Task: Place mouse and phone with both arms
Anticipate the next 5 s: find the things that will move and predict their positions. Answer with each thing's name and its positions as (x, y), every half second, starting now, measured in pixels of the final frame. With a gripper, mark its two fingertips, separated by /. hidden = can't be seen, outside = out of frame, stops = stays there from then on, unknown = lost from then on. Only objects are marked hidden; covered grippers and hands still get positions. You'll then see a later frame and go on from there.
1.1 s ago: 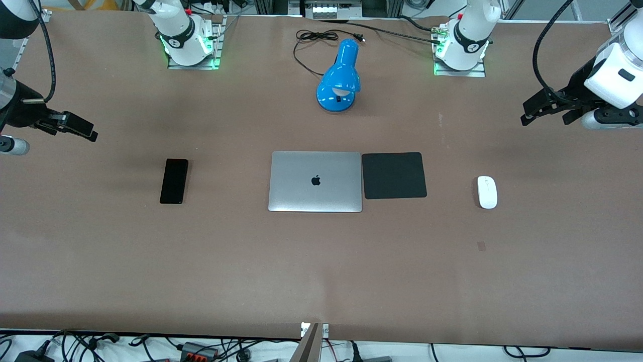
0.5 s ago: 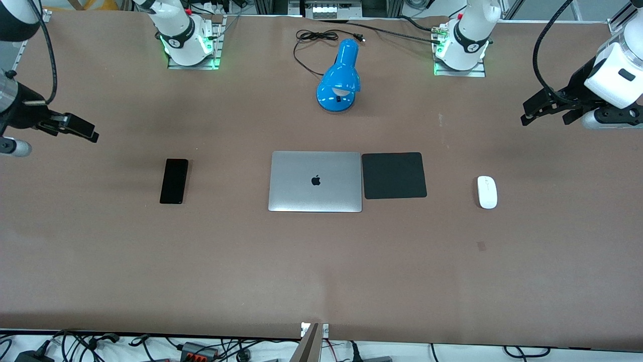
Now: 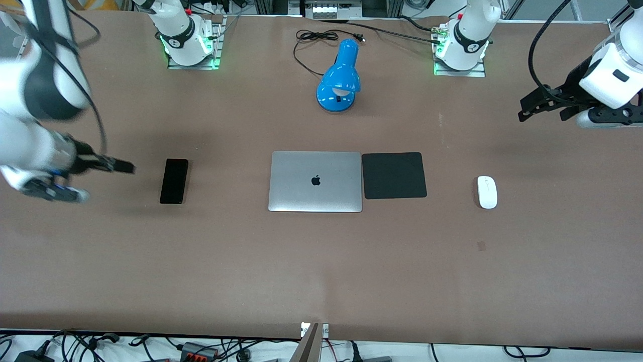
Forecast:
black phone: (174, 181) (174, 181) (174, 181) (174, 181) (174, 181) (174, 181) (181, 185) (197, 187) (244, 184) stops
white mouse: (486, 192) (486, 192) (486, 192) (486, 192) (486, 192) (486, 192) (486, 192) (486, 192) (484, 193) (440, 181) (403, 177)
robot's left gripper: (520, 118)/(558, 117) (520, 104)/(556, 101) (524, 128)/(559, 125) (503, 163)/(532, 162) (489, 186)/(516, 188) (483, 194)/(509, 198) (476, 191)/(501, 195) (477, 193)/(494, 196) (474, 193)/(491, 197) (431, 184)/(449, 186) (388, 178)/(405, 178)
robot's right gripper: (102, 165)/(132, 170) (147, 177)/(174, 181) (160, 175)/(185, 179) (164, 177)/(188, 181) (164, 177)/(188, 181) (163, 177)/(187, 181) (166, 178)/(186, 181) (189, 185)/(210, 185) (236, 181)/(257, 181) (234, 183)/(254, 183) (232, 185)/(254, 187)

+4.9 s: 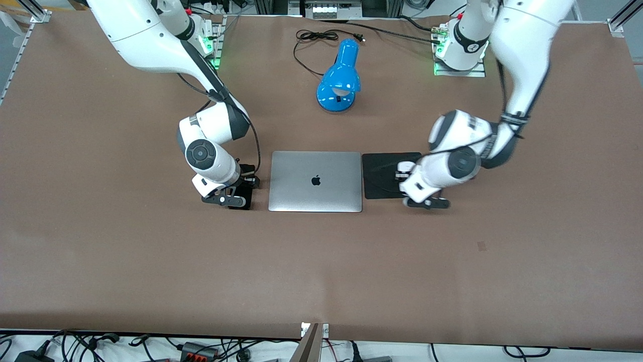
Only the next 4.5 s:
white mouse: (407, 177) (394, 176) stops
robot's left gripper: (398, 180)/(415, 180) (384, 179)/(401, 179) (382, 178)/(402, 178) (384, 181)/(410, 180) (425, 173)/(459, 171) (488, 136)/(527, 139) (519, 130)/(556, 134) (528, 133)/(570, 137) (523, 130)/(562, 133) (522, 128)/(561, 130)
robot's right gripper: (232, 184)/(253, 186) (224, 198)/(249, 202) (183, 197)/(211, 205) (127, 178)/(157, 185) (91, 152)/(124, 158) (66, 137)/(99, 142) (41, 137)/(77, 143) (41, 131)/(76, 137) (38, 132)/(74, 138) (38, 135)/(74, 141)

